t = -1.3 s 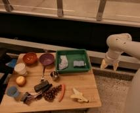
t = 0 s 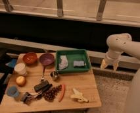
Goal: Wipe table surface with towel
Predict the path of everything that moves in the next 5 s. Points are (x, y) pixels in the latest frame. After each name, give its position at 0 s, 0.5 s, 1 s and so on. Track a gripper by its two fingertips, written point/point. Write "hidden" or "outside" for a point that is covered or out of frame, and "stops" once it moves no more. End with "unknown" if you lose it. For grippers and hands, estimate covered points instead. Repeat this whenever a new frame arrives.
robot's right gripper: (102, 69)/(116, 69) (102, 69)/(116, 69) (102, 69)/(116, 69) (94, 66)/(107, 64) (81, 62)/(93, 59) (80, 61)/(92, 57) (69, 57)/(81, 53) (65, 57)/(76, 53) (61, 59)/(71, 56) (60, 59)/(70, 56) (62, 60)/(72, 58)

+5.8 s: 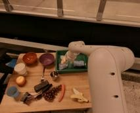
light blue towel: (63, 63) (63, 63) (63, 63) (63, 62) (63, 62) (62, 65) (64, 69) (67, 74) (72, 84) (75, 87) (76, 86)
robot's right gripper: (63, 63)/(72, 61) (61, 64)/(70, 63) (62, 65)/(67, 64) (65, 63)/(66, 63) (66, 60)/(67, 60) (65, 66)/(65, 66) (66, 68)/(67, 68) (66, 72)/(67, 72) (73, 82)/(74, 81) (77, 85)/(78, 85) (76, 84)/(77, 84)

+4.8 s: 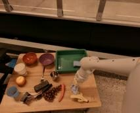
light blue towel: (75, 87) (77, 85) (78, 83) (76, 84) (73, 87) (79, 85) (81, 82) (75, 84) (73, 87) (75, 84) (72, 81)
peeled banana: (79, 97) (80, 97) (80, 95) (79, 95) (79, 96) (84, 94) (85, 92) (85, 92) (86, 92) (85, 91) (85, 91)
robot's right gripper: (77, 85)/(78, 85) (79, 84)/(80, 84) (82, 82)/(83, 82) (77, 79)/(78, 79) (74, 87)/(75, 87) (81, 87)/(81, 87) (83, 79)/(84, 79) (76, 81)/(77, 81) (73, 87)/(74, 87) (78, 82)/(79, 82) (74, 78)/(75, 78)

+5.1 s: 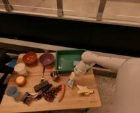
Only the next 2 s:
light blue towel: (71, 81) (71, 81) (71, 80) (70, 81) (67, 85)
robot's right gripper: (72, 79)/(73, 79) (67, 86)/(68, 86) (73, 84)/(73, 84) (72, 77)/(72, 77) (67, 82)/(67, 81)

